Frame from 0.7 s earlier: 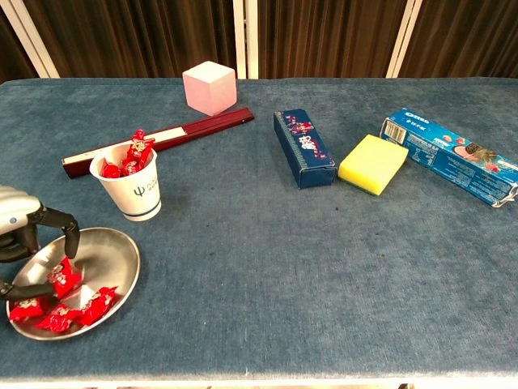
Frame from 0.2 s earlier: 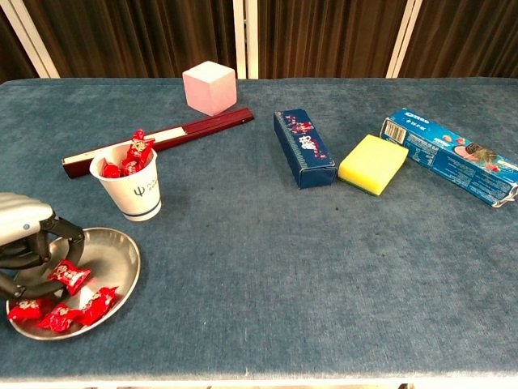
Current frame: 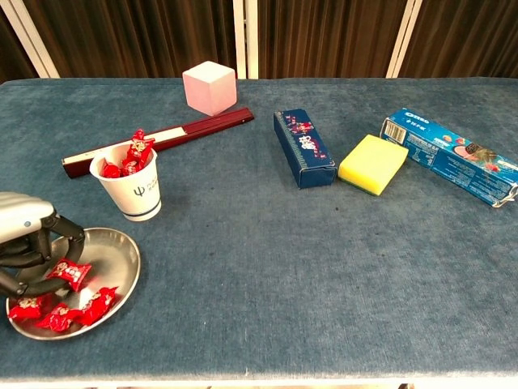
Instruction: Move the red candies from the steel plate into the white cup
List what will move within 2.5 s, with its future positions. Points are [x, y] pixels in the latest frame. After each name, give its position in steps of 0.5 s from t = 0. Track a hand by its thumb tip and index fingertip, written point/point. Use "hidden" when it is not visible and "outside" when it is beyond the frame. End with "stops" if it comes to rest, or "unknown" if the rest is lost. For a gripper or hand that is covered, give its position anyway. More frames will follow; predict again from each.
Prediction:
red wrapped candy: [70, 274] [64, 158] [98, 136] [115, 156] [120, 155] [121, 155]
robot hand: [66, 282]/[70, 261] [60, 167]/[60, 148] [95, 145]/[93, 128] [105, 160]/[108, 145] [60, 145]/[75, 101] outside

